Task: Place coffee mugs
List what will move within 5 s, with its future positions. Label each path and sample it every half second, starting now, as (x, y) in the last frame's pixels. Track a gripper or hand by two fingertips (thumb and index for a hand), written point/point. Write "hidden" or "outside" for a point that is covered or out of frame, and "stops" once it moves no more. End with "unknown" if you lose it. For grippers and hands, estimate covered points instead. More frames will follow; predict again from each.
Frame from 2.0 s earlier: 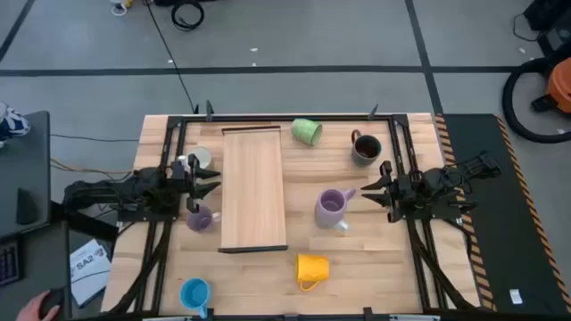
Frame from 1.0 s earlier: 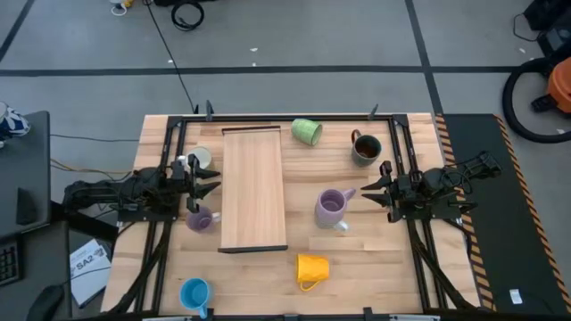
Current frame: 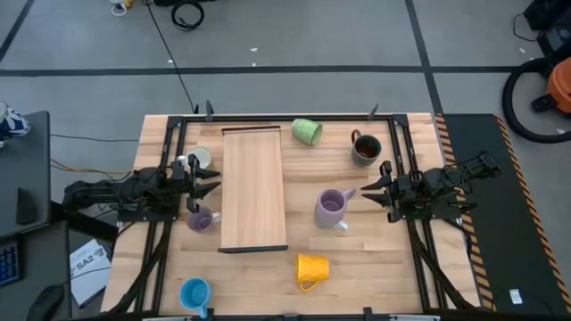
lavender mug: (333, 206) (333, 206) (333, 206) (333, 206) (333, 206) (333, 206) (332, 206) (331, 206) (330, 205) (329, 202) (334, 185)
robot's right gripper: (362, 194)/(361, 188) (362, 195)/(361, 189) (365, 191)/(363, 181) (368, 186)/(366, 170) (355, 188)/(355, 171) (347, 194)/(347, 178) (344, 200)/(343, 185) (343, 197)/(342, 189) (343, 195)/(342, 192) (342, 193)/(342, 189) (342, 180)/(342, 177)

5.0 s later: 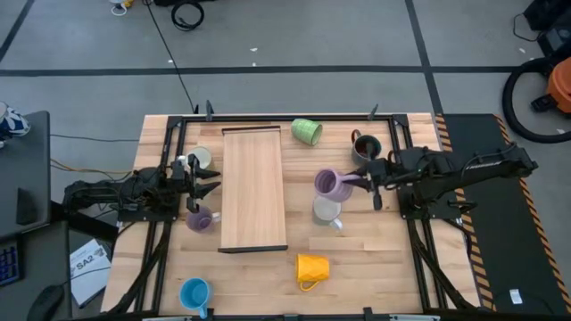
lavender mug: (334, 185) (323, 172) (302, 143) (286, 131) (269, 139) (264, 141) (265, 139) stops
black computer mouse: (46, 304) (46, 304) (46, 304) (46, 304) (46, 304) (44, 300) (29, 305) stops
human hand: outside outside outside outside (2, 308)/(20, 302) (10, 305)/(35, 292) (5, 306)/(26, 296) stops
robot's right gripper: (342, 180)/(342, 177) (330, 166)/(331, 162) (311, 140)/(312, 136) (297, 130)/(298, 127) (276, 135)/(277, 133) (274, 139)/(275, 136) (275, 137)/(276, 133) (276, 133)/(279, 126) (276, 136)/(281, 124) (277, 134)/(282, 122) (286, 130)/(292, 117)

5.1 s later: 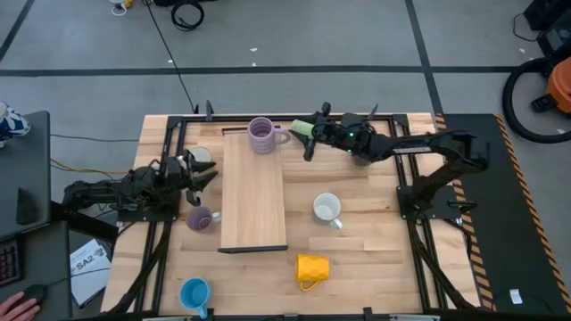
robot's left gripper: (216, 163)/(218, 171) (202, 144)/(206, 151) (180, 147)/(186, 154) (172, 154)/(177, 162) (175, 151)/(177, 160) (177, 149)/(180, 157) (179, 149)/(181, 157) (178, 159)/(180, 166) (176, 155)/(178, 162) (176, 155)/(178, 162) (180, 147)/(182, 154)
robot's right gripper: (290, 129)/(296, 117) (308, 133)/(313, 120) (310, 138)/(314, 126) stops

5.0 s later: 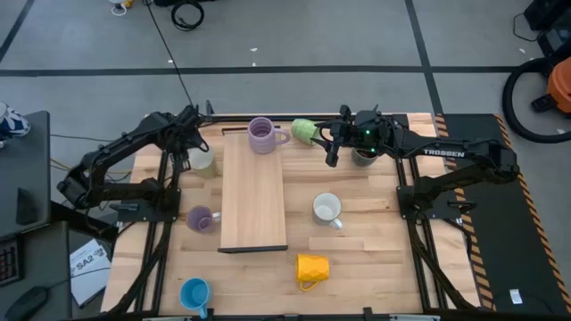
cream mug: (202, 163) (202, 163) (203, 163) (207, 163) (207, 160) (205, 158) (203, 141) (202, 125) (214, 129) (226, 136) (231, 137)
robot's left gripper: (180, 147)/(182, 154) (186, 147)/(186, 155) (190, 152)/(189, 159) (192, 155)/(191, 161) (190, 155)/(190, 159) (187, 156)/(188, 160) (182, 147)/(183, 150) (182, 131)/(183, 135) (193, 135)/(195, 139) (207, 140)/(208, 143) (212, 140)/(214, 143)

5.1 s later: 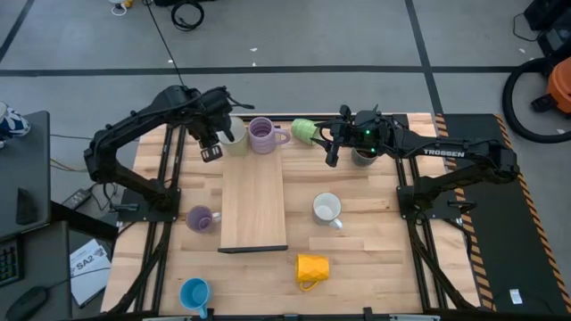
robot's left gripper: (213, 139)/(214, 142) (214, 136)/(216, 140) (216, 135)/(217, 139) (214, 131)/(216, 138) (214, 128)/(218, 140) (211, 129)/(215, 140) (202, 146)/(207, 156) (201, 178)/(207, 188) (187, 199)/(193, 210) (184, 204)/(191, 214) (185, 205)/(191, 215)

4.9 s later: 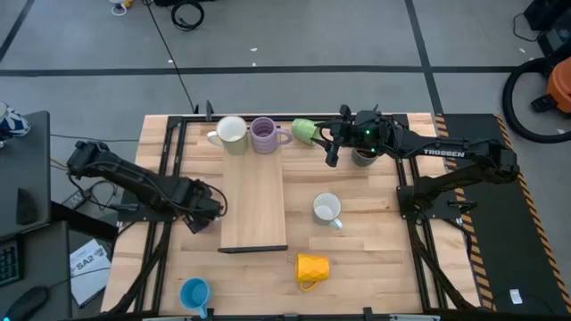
purple mug with white handle: (202, 219) (200, 219) (199, 219) (198, 219) (200, 218) (214, 206) (238, 183) (255, 172) (261, 172) (262, 170) (263, 166)
robot's left gripper: (184, 204)/(190, 214) (186, 206)/(191, 214) (188, 210)/(189, 211) (184, 206)/(185, 207) (196, 205)/(196, 206) (205, 192)/(205, 193) (235, 165)/(235, 166) (252, 157)/(252, 158) (255, 159)/(256, 160) (255, 155)/(255, 157) (255, 150)/(256, 152)

